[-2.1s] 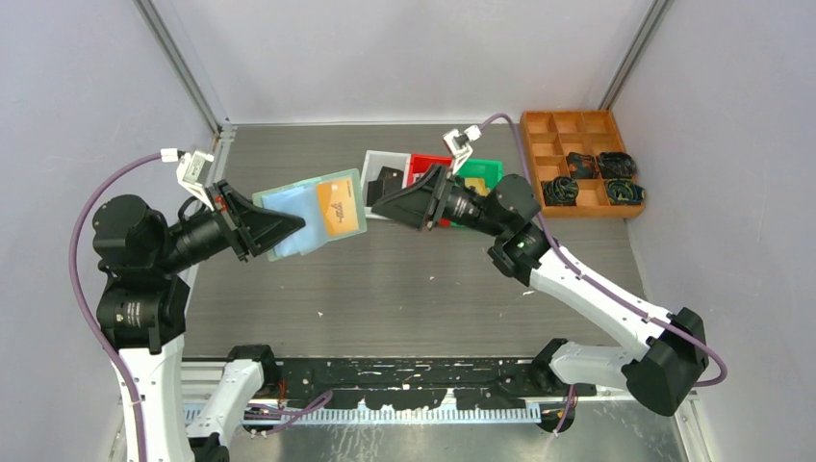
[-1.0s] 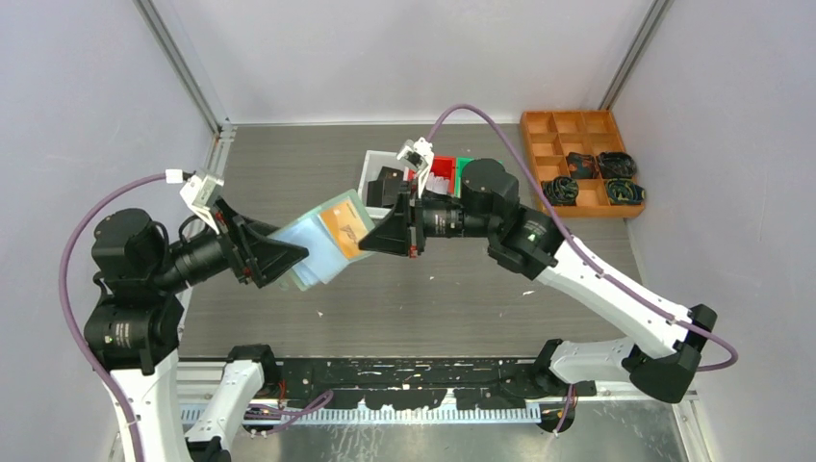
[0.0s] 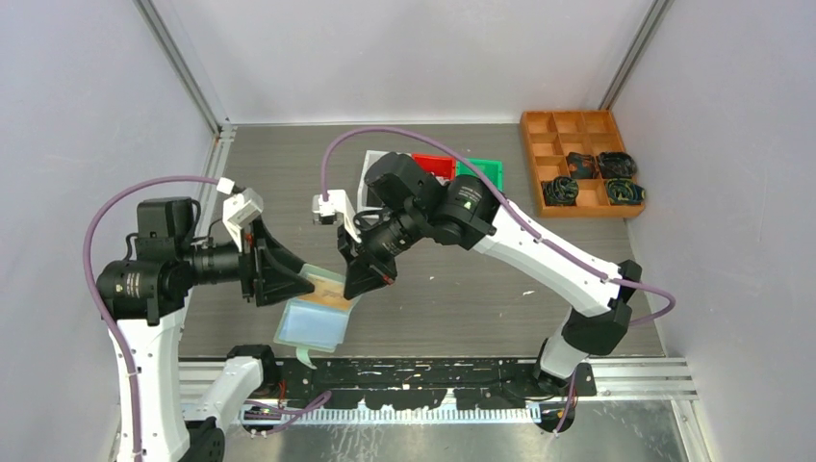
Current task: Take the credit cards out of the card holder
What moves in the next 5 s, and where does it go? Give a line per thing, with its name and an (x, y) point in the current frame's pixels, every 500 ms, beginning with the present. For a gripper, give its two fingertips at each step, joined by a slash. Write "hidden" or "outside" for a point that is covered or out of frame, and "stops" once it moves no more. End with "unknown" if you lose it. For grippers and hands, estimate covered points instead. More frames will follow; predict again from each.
pale green card holder: (318, 310) (314, 298) (314, 280) (317, 258) (329, 262) (346, 288) (356, 306) (353, 303) (354, 292) (354, 270) (355, 257)
orange credit card: (326, 292) (318, 280) (314, 261) (315, 236) (319, 244) (327, 278) (331, 300) (328, 299) (331, 290) (334, 270) (336, 258)
robot's left gripper: (311, 266)/(315, 283) (317, 282)/(317, 284) (316, 247)/(316, 248) (312, 225)/(313, 226) (308, 218)/(312, 222) (312, 254)/(317, 266) (324, 290)/(325, 302) (327, 295)/(327, 299) (329, 296)/(329, 298) (330, 271)/(331, 272) (331, 256)/(331, 258)
robot's right gripper: (346, 293)/(346, 292) (338, 293)/(338, 290) (326, 240)/(333, 225) (321, 222)/(316, 218) (324, 229)/(324, 229) (338, 270)/(338, 270) (346, 296)/(346, 295) (337, 297)/(337, 296) (337, 301)/(337, 290) (358, 235)/(375, 214) (364, 236)/(378, 223)

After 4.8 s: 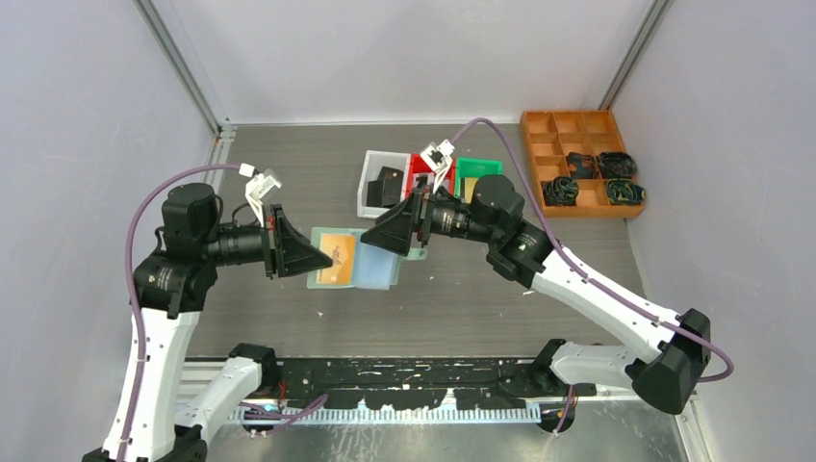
robot's left gripper: (331, 258)/(332, 260) (330, 252)/(331, 254) (329, 251)/(330, 255) (332, 264)/(332, 274) (332, 270)/(332, 275) (332, 269)/(332, 270) (324, 258)/(325, 259) (325, 256)/(325, 257) (330, 255)/(331, 255) (333, 253)/(333, 253) (333, 243)/(333, 243)
robot's right gripper: (362, 235)/(375, 220) (369, 241)/(371, 228) (368, 244)/(368, 243) (365, 253)/(365, 252) (364, 261)/(364, 260) (360, 262)/(360, 258) (378, 224)/(386, 215) (348, 246)/(351, 243) (341, 249)/(343, 247) (337, 252)/(337, 252) (341, 246)/(341, 246)

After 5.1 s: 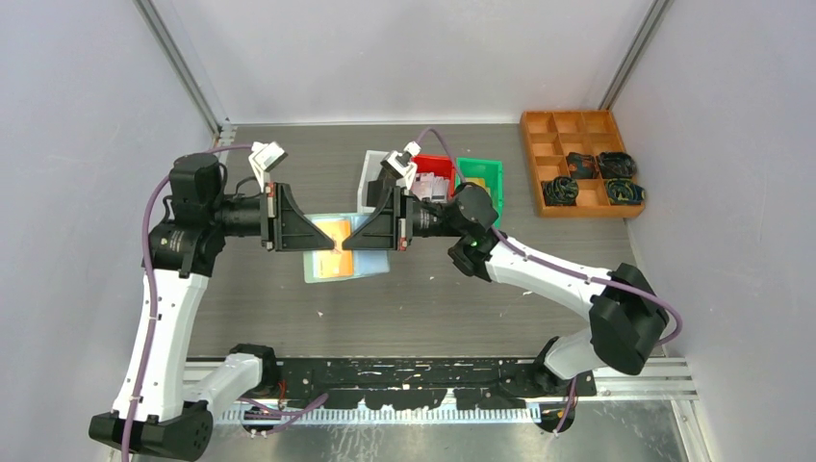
pale green card holder: (345, 248) (347, 248) (343, 250) (336, 244) (338, 246) (327, 251) (350, 281) (347, 285) (344, 267) (350, 254) (350, 254)
orange credit card: (335, 249) (335, 249) (339, 251) (338, 247) (341, 247) (418, 191) (477, 194) stops
robot's left gripper: (333, 242)/(333, 242) (332, 241)/(332, 241) (329, 243)/(329, 243) (326, 241)/(326, 242) (325, 243)/(325, 244) (317, 248)/(318, 249) (348, 276)/(349, 277) (342, 272)/(342, 273) (339, 250)/(340, 252) (346, 236)/(347, 238) (355, 264)/(365, 277)
robot's right gripper: (342, 245)/(342, 245) (344, 243)/(344, 243) (347, 245)/(347, 245) (349, 247)/(346, 246) (344, 244)/(344, 244) (425, 190)/(425, 190) (482, 193)/(482, 193) (476, 186)/(476, 186) (468, 191)/(478, 193) (461, 172)/(477, 175) (449, 181)/(468, 187)

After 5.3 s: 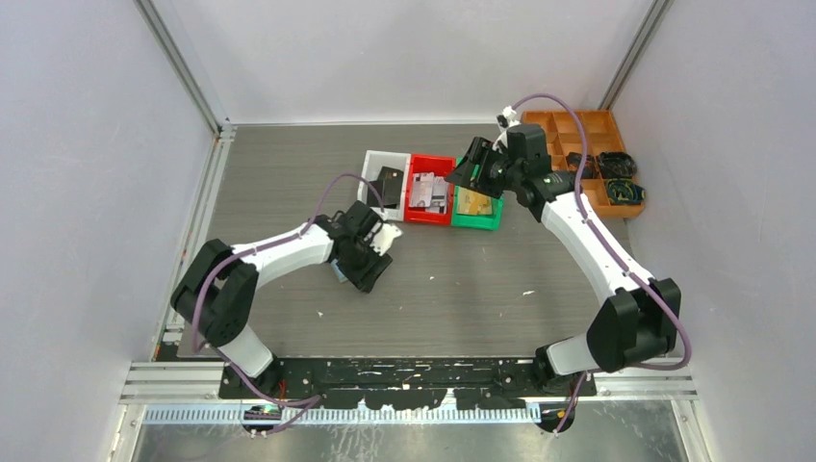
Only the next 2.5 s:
robot's left gripper: (357, 275)/(369, 288) (353, 249)/(375, 272) (268, 223)/(301, 229) (275, 243)/(305, 244) (274, 232)/(305, 233) (273, 220)/(307, 221)
robot's right gripper: (448, 179)/(467, 185) (457, 193)/(479, 200) (510, 219)/(544, 235) (542, 217)/(574, 237) (537, 222)/(570, 237) (527, 220)/(560, 231)

